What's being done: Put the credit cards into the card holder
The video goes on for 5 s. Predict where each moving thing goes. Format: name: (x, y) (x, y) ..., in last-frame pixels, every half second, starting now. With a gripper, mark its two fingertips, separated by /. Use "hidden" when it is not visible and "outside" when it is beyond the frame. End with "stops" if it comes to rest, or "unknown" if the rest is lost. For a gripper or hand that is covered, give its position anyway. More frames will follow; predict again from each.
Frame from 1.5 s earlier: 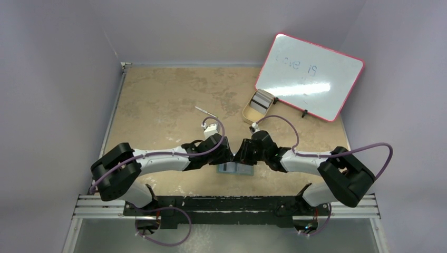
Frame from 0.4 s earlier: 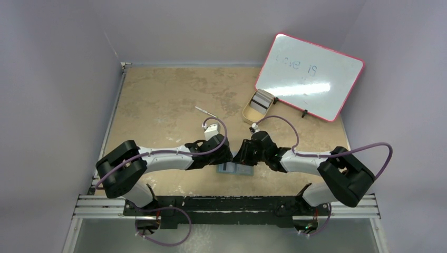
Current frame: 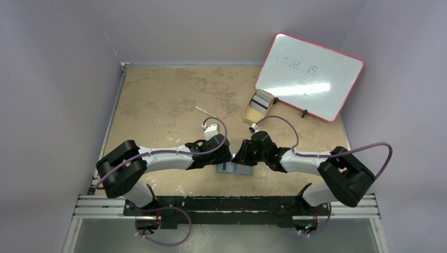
robot's left gripper: (220, 158)/(231, 156) (222, 158)/(232, 156) (225, 159)/(234, 156) (225, 156)/(235, 153) (221, 159)/(231, 156) (222, 158)/(232, 155) (224, 157)/(233, 154) (227, 156)/(236, 153) (231, 155)/(239, 153) (234, 158)/(243, 155) (244, 159)/(252, 156)
robot's right gripper: (232, 161)/(235, 161) (232, 161)/(235, 162) (232, 161)/(235, 162) (232, 161)/(236, 162) (234, 161)/(235, 161) (234, 161)/(235, 162) (233, 161)/(234, 162) (233, 161)/(235, 161) (234, 157)/(237, 158) (246, 157)/(249, 158) (260, 141)/(264, 143)

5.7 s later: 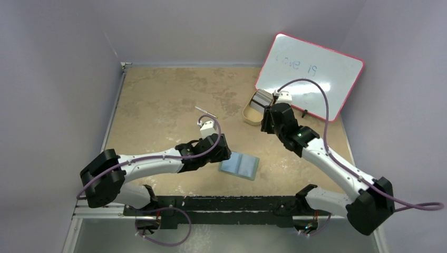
silver credit card with black stripe: (259, 105) hidden hidden hidden hidden (258, 107) (253, 112) (249, 117) (242, 132) (235, 153) (235, 158)
robot's left gripper: (219, 153)/(230, 152) (208, 154)/(220, 152) (209, 155)/(221, 155) (212, 156)/(214, 156) (208, 156)/(209, 156) (206, 156)/(207, 156) (205, 157)/(207, 157) (207, 156)/(208, 156) (207, 156)/(208, 155) (205, 161)/(206, 161) (205, 162)/(206, 162)
robot's right gripper: (262, 121)/(270, 122) (256, 103)/(265, 99) (259, 106)/(267, 101) (263, 104)/(267, 101) (265, 103)/(267, 101) (266, 102)/(268, 100) (267, 100)/(267, 100) (255, 109)/(255, 109) (241, 139)/(241, 139) (237, 156)/(237, 156) (240, 160)/(240, 160)

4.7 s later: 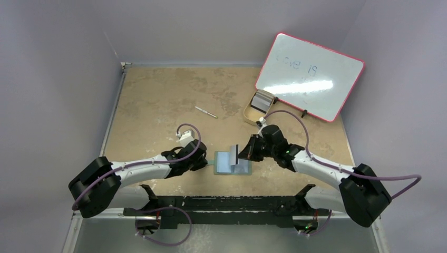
silver credit card with black stripe: (234, 155) (235, 160) (235, 161) (236, 162) (236, 164) (233, 161) (230, 157) (229, 157) stops
robot's left gripper: (205, 162)/(206, 161) (205, 162)/(206, 161) (205, 162)/(207, 162) (206, 162)/(207, 161) (206, 162)/(207, 162) (208, 163)/(209, 162) (210, 160)/(212, 160) (210, 160)/(212, 160) (210, 159)/(212, 159) (206, 158)/(208, 157) (201, 150)/(213, 147)
robot's right gripper: (238, 156)/(238, 156) (240, 161)/(240, 161) (238, 162)/(238, 162) (239, 164)/(239, 164) (240, 166)/(240, 166) (237, 165)/(237, 165) (234, 158)/(235, 159) (235, 157)/(238, 157) (230, 158)/(233, 158) (231, 158)/(232, 158) (230, 139)/(234, 139)

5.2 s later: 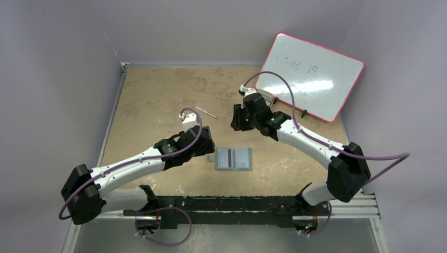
robot's left gripper: (200, 147)/(214, 144) (194, 147)/(210, 149) (192, 146)/(207, 147) (190, 144)/(206, 145) stops
robot's right gripper: (233, 124)/(239, 124) (258, 109)/(267, 107) (260, 106)/(270, 101) (262, 106)/(271, 100) (264, 104)/(269, 101) (265, 103)/(268, 102) (268, 101)/(268, 101) (267, 102)/(267, 102) (259, 109)/(268, 103) (263, 105)/(269, 100) (265, 102)/(268, 99)

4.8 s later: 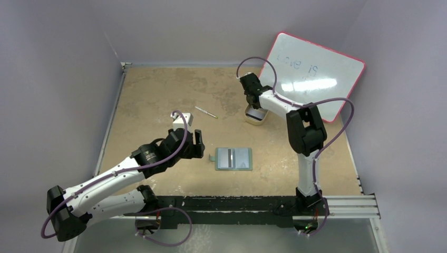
silver credit card with black stripe: hidden hidden hidden hidden (233, 117) (231, 127) (232, 130) (232, 142) (231, 157) stops
robot's left gripper: (188, 146)/(204, 147) (188, 146)/(204, 147) (189, 146)/(204, 147) (190, 147)/(207, 148) (203, 141)/(217, 139) (220, 130)/(229, 127) (228, 125)/(228, 125) (227, 134)/(228, 134) (231, 152)/(231, 152) stops
robot's right gripper: (264, 102)/(268, 99) (266, 100)/(267, 100) (264, 100)/(264, 100) (259, 101)/(259, 101) (241, 117)/(241, 117) (237, 132)/(237, 132) (238, 135)/(238, 135) (245, 133)/(250, 133) (249, 148)/(254, 149) (248, 152)/(252, 152) (248, 155)/(251, 155)

